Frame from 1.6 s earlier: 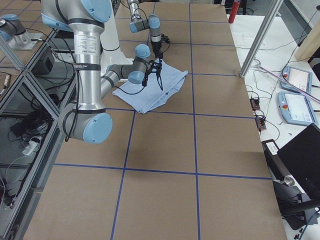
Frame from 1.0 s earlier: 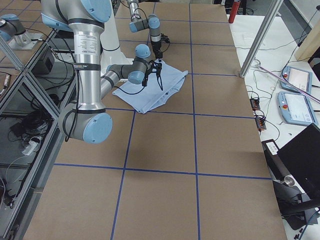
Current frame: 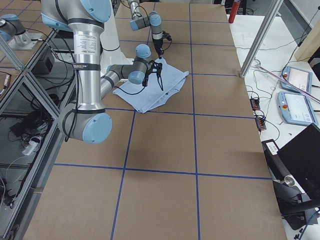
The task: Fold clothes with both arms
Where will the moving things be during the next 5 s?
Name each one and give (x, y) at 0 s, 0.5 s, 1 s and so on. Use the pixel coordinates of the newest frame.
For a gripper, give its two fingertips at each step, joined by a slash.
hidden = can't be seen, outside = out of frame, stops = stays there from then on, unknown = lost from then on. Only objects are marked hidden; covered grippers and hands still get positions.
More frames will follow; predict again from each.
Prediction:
light blue shirt: (152, 86) (162, 82) (171, 78) (179, 74) (180, 75) stops
robot's left gripper: (161, 58)/(161, 58) (172, 54)/(172, 54) (188, 54)/(188, 54) (201, 55)/(202, 56) (208, 61)/(208, 61) (209, 60)/(210, 61) (204, 52)/(207, 56) (193, 41)/(195, 45) (186, 38)/(188, 42) stops
robot's right gripper: (149, 74)/(146, 85) (150, 74)/(148, 85) (152, 75)/(150, 86) (154, 76)/(152, 87) (155, 77)/(153, 88) (157, 77)/(154, 89) (159, 79)/(157, 89) (158, 71)/(157, 81) (154, 74)/(156, 82) (152, 79)/(155, 86) (151, 82)/(154, 89)

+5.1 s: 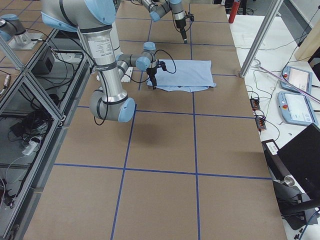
robot's left gripper: (184, 40)/(186, 44) (184, 40)/(185, 44) (182, 42)/(184, 46) (180, 44)/(182, 48) (179, 44)/(181, 48) (165, 52)/(169, 55) (152, 58)/(156, 62) (148, 60)/(152, 64) (148, 61)/(151, 64) (150, 62)/(150, 63) (149, 60)/(149, 60)
robot's right gripper: (151, 82)/(154, 89) (153, 83)/(156, 90) (155, 87)/(158, 94) (158, 92)/(161, 99) (162, 86)/(166, 94) (163, 73)/(165, 82) (161, 69)/(163, 78) (161, 69)/(163, 79) (161, 70)/(163, 80) (161, 70)/(163, 80) (159, 71)/(159, 81)

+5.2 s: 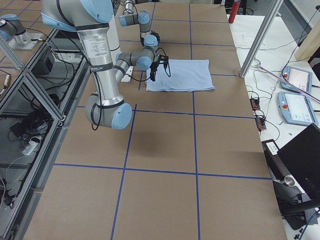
robot's left gripper: (148, 59)/(148, 59) (148, 59)/(148, 59) (147, 59)/(147, 60) (147, 59)/(147, 60) (147, 59)/(147, 60) (147, 59)/(147, 60) (147, 59)/(147, 60) (147, 57)/(147, 57) (138, 51)/(138, 52) (138, 50)/(138, 50) (150, 48)/(150, 48)
robot's right gripper: (155, 71)/(153, 81) (149, 74)/(144, 83) (150, 79)/(143, 86) (151, 81)/(144, 88) (150, 82)/(145, 89) (148, 84)/(147, 85) (148, 83)/(148, 83) (146, 78)/(145, 78) (139, 70)/(139, 71) (139, 70)/(139, 70) (152, 71)/(152, 71)

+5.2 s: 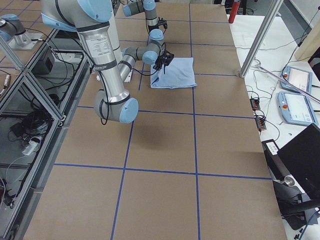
robot's left gripper: (158, 48)/(158, 48) (172, 49)/(172, 49) (179, 50)/(179, 50) (192, 51)/(193, 53) (197, 45)/(200, 50) (194, 41)/(197, 46) (197, 28)/(198, 33) (202, 4)/(201, 10) outside outside outside
robot's right gripper: (160, 70)/(160, 71) (171, 71)/(171, 71) (178, 71)/(178, 71) (195, 74)/(193, 77) (202, 73)/(198, 81) (193, 70)/(190, 78) (190, 80)/(191, 88) (198, 104)/(201, 115) (191, 131)/(194, 147) (184, 141)/(187, 158) (176, 146)/(177, 163)

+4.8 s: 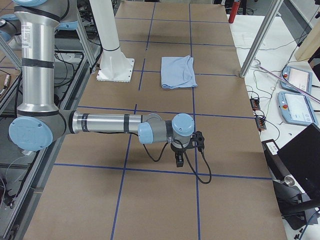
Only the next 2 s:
robot's right gripper: (176, 146)/(178, 163) (180, 143)/(180, 159) stops

